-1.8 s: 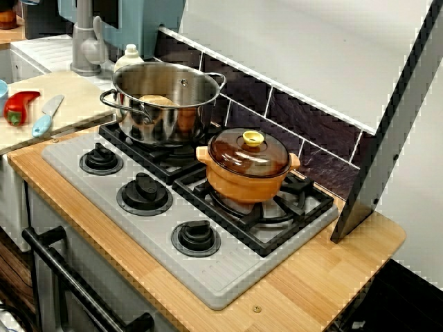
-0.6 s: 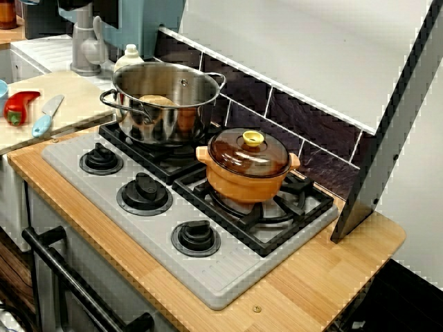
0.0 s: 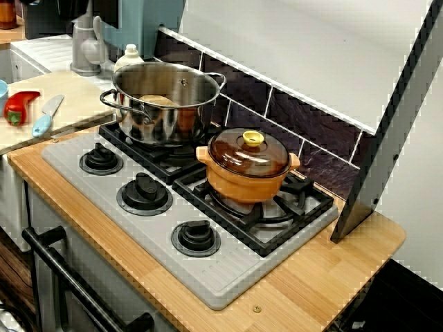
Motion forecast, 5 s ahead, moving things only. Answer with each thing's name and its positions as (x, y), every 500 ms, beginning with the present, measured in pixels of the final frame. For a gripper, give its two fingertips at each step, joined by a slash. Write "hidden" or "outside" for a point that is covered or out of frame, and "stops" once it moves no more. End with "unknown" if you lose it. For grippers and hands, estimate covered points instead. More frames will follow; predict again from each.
black robot gripper: (26, 4)/(68, 19) (20, 28)/(60, 45) (1, 48)/(37, 64) (1, 56)/(28, 73) (0, 65)/(8, 82) (0, 69)/(3, 87) (0, 75)/(0, 92) (0, 77)/(0, 93) (0, 78)/(0, 93) (0, 83)/(0, 97) (0, 88)/(0, 100)

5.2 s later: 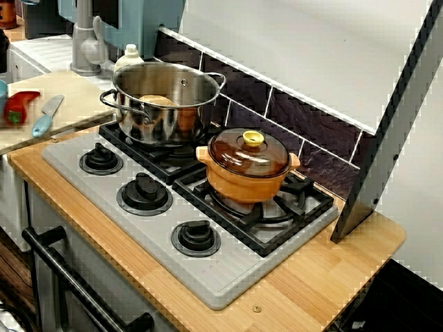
black robot gripper: (0, 90)/(0, 101) (0, 83)/(0, 94) (0, 77)/(0, 89) (0, 74)/(0, 85) (0, 73)/(1, 86) (0, 71)/(3, 87) (0, 64)/(3, 80) (0, 64)/(6, 80) (0, 66)/(7, 82) (0, 69)/(8, 84) (0, 71)/(10, 84)

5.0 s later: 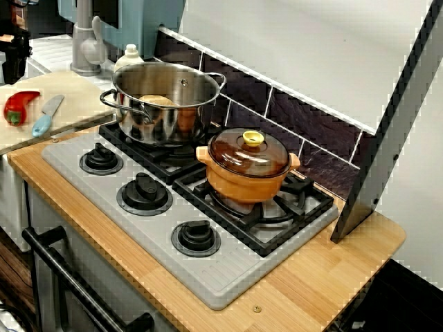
black robot gripper: (0, 71)/(10, 84) (0, 72)/(18, 82) (0, 80)/(32, 88) (0, 90)/(36, 98) (0, 92)/(29, 102) (0, 96)/(28, 106) (0, 101)/(29, 110) (0, 102)/(29, 112) (1, 102)/(21, 109) (4, 99)/(18, 104) (4, 98)/(20, 103)

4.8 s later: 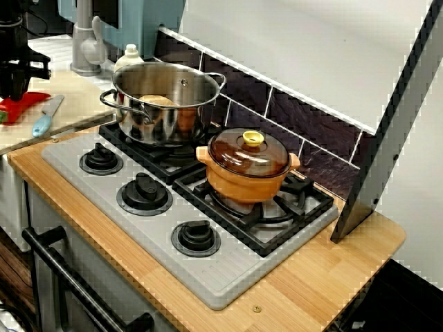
red chili pepper: (17, 107) (16, 107) (16, 107) (16, 107) (16, 107) (15, 107) (13, 108) (14, 102) (17, 92) (27, 80) (49, 70)
black robot gripper: (6, 98)/(16, 101) (1, 98)/(27, 105) (0, 98)/(29, 107) (0, 100)/(29, 109) (0, 102)/(30, 112) (0, 104)/(27, 113) (0, 106)/(24, 113) (1, 101)/(25, 109) (3, 91)/(27, 98) (12, 80)/(40, 86) (33, 70)/(63, 75)

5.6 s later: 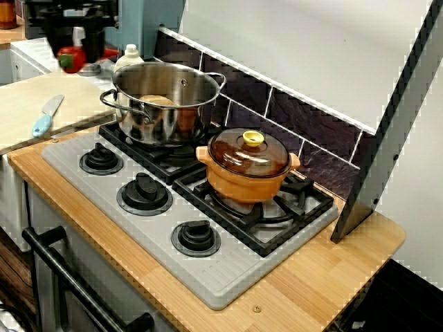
red chili pepper: (79, 57) (112, 52) (146, 46) (163, 47) (172, 48) (173, 83) (180, 113) stops
black robot gripper: (62, 57)/(93, 62) (95, 52)/(126, 57) (128, 47)/(159, 53) (145, 49)/(176, 53) (154, 49)/(186, 53) (150, 51)/(188, 53) (141, 49)/(183, 50) (121, 41)/(163, 44) (102, 34)/(144, 37) (84, 32)/(125, 36) (65, 38)/(104, 43)

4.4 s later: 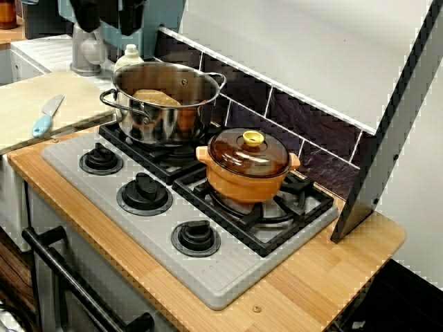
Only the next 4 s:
black robot gripper: (87, 31)/(129, 35) (69, 37)/(108, 42) (53, 44)/(92, 51) (42, 53)/(80, 61) (31, 62)/(69, 72) (23, 68)/(61, 79) (16, 75)/(53, 86) (10, 82)/(48, 93) (6, 89)/(44, 99)

